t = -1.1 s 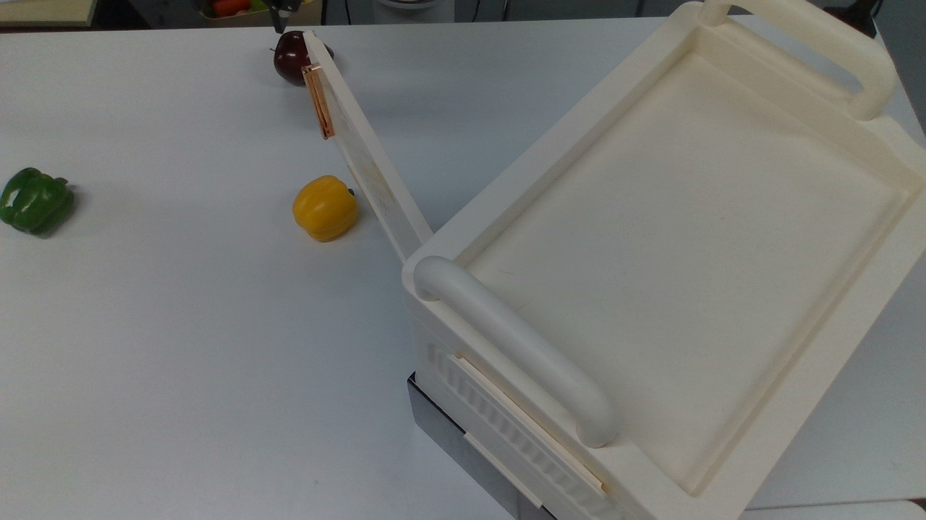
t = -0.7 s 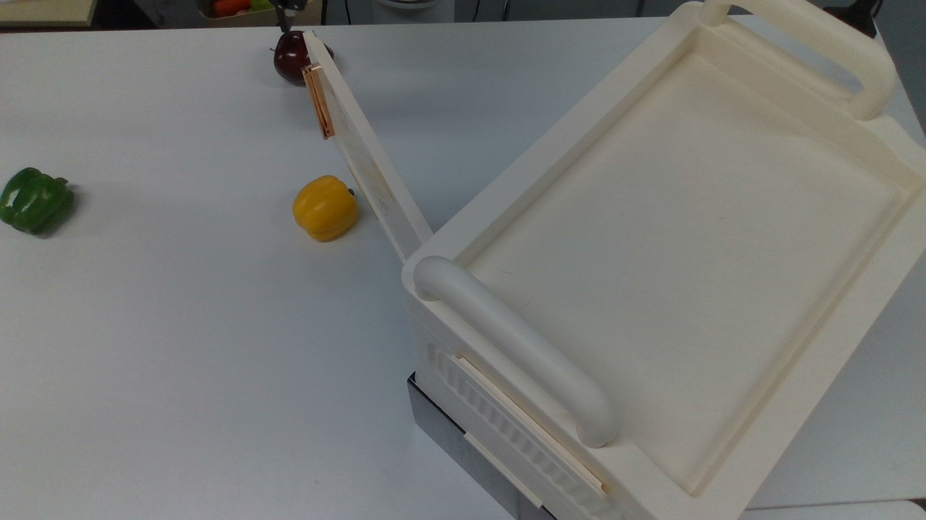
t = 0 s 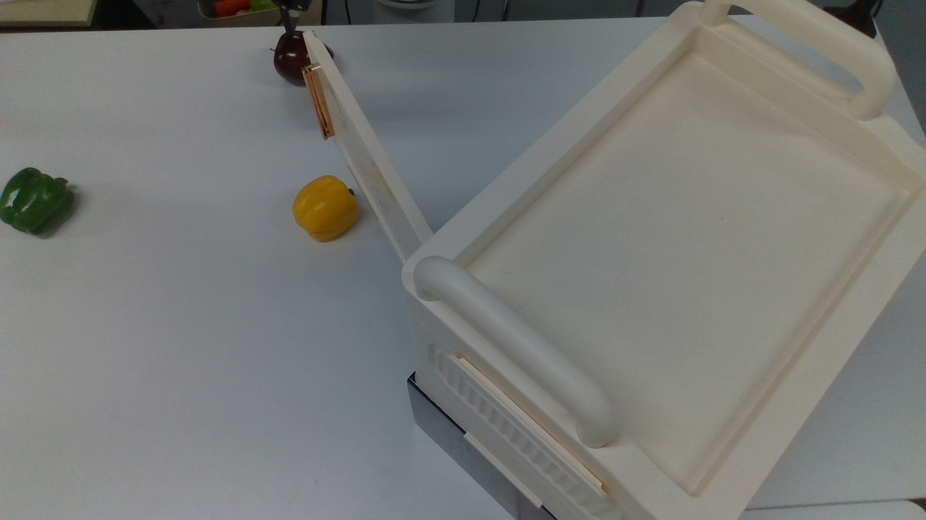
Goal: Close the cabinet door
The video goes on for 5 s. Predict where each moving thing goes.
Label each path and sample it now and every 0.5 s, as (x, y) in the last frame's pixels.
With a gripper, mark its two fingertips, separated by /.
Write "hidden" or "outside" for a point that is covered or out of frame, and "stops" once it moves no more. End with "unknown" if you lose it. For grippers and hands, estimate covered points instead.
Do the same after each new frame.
white cabinet door with copper handle: (365, 153) (365, 153) (365, 153) (365, 153) (365, 153) (365, 153) (365, 153) (380, 149) (474, 134) (520, 137) (535, 142)
gripper: (216, 9)/(291, 28) (228, 15)/(303, 29) (229, 27)/(304, 38) (240, 59)/(317, 50) (242, 99)/(312, 75) (245, 94)/(257, 87) (219, 108)/(220, 108) (291, 162)/(292, 161) (376, 156)/(376, 155) (477, 143)/(477, 142) (542, 132)/(543, 131)

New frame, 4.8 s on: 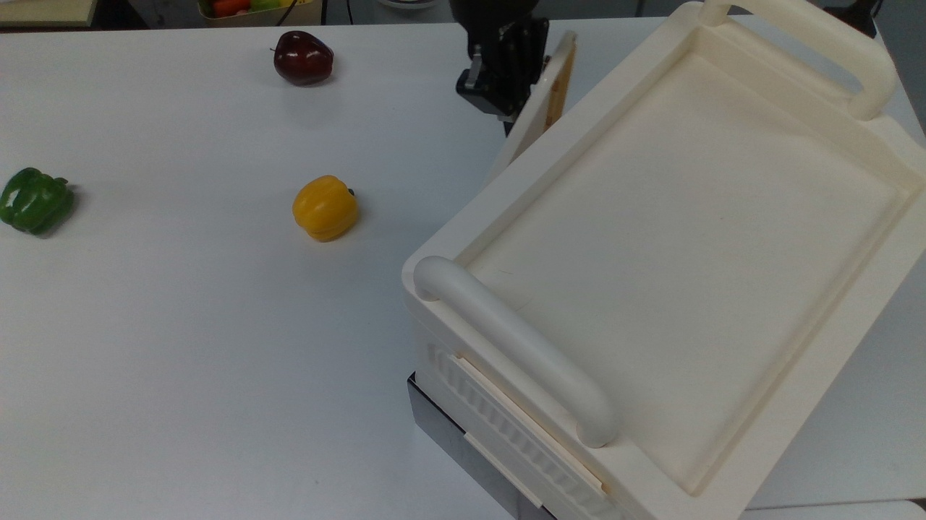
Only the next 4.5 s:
white cabinet door with copper handle: (527, 139) (547, 147) hidden hidden hidden hidden hidden hidden hidden hidden
gripper: (516, 137)/(517, 136) (561, 128)/(561, 128) (576, 125)/(576, 124) (588, 145)/(589, 145) (588, 146)/(588, 146) (581, 139)/(581, 138) (520, 107)/(522, 106) (425, 93)/(448, 90) (318, 75)/(393, 84) (247, 33)/(321, 53)

